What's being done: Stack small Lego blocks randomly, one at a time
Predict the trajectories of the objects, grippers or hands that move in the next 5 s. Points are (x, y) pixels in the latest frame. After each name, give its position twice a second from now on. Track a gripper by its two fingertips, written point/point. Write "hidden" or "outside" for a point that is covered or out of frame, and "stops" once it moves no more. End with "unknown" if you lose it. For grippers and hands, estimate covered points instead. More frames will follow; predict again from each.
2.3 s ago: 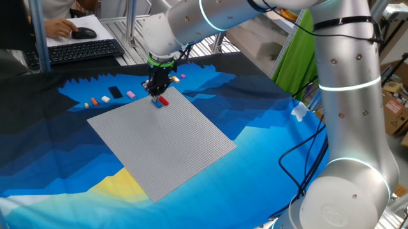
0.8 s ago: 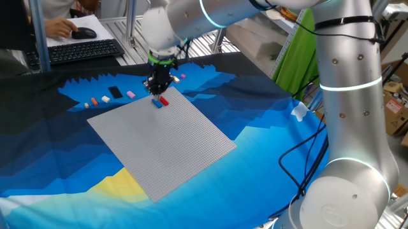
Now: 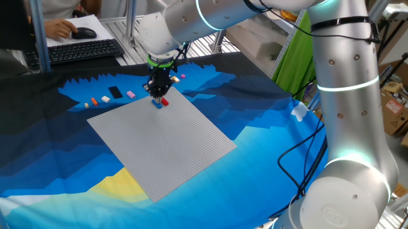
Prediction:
gripper: (158, 101)/(158, 101) (158, 100)/(158, 100) (157, 93)/(159, 93) (151, 84)/(154, 83) (149, 86)/(149, 86) (147, 87)/(147, 87) (142, 88)/(142, 88) (136, 92)/(140, 90) (133, 93)/(137, 92) (131, 94)/(135, 93) (130, 95)/(134, 94)

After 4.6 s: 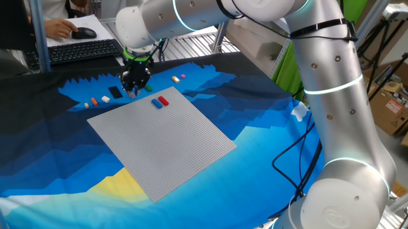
pink Lego brick: (131, 94) (131, 94) (132, 94) (135, 93) (147, 95) (159, 97) (161, 97) stops
gripper: (130, 95)/(135, 94) (130, 95)/(134, 93) (130, 94)/(134, 93) (138, 90)/(141, 89) (152, 94)/(154, 93) (159, 98)/(162, 97) stops

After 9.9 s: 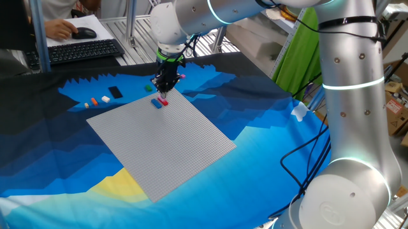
gripper: (163, 96)/(163, 96) (161, 93)/(161, 93) (161, 95)/(161, 95) (162, 94)/(162, 94) (159, 91)/(163, 90) (152, 88)/(160, 85) (148, 87)/(156, 84) (146, 88)/(154, 85) (146, 89)/(154, 86) (147, 89)/(152, 87) (148, 88)/(151, 87)

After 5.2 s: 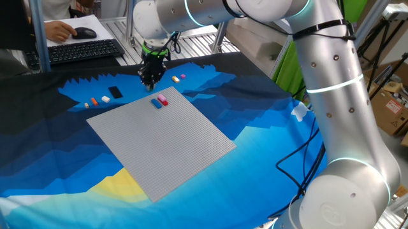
green Lego brick: (149, 88) (152, 89) (155, 95) (155, 98) (156, 99) stops
gripper: (148, 88)/(151, 87) (150, 89)/(153, 88) (152, 94)/(155, 93) (155, 99)/(158, 98) stops

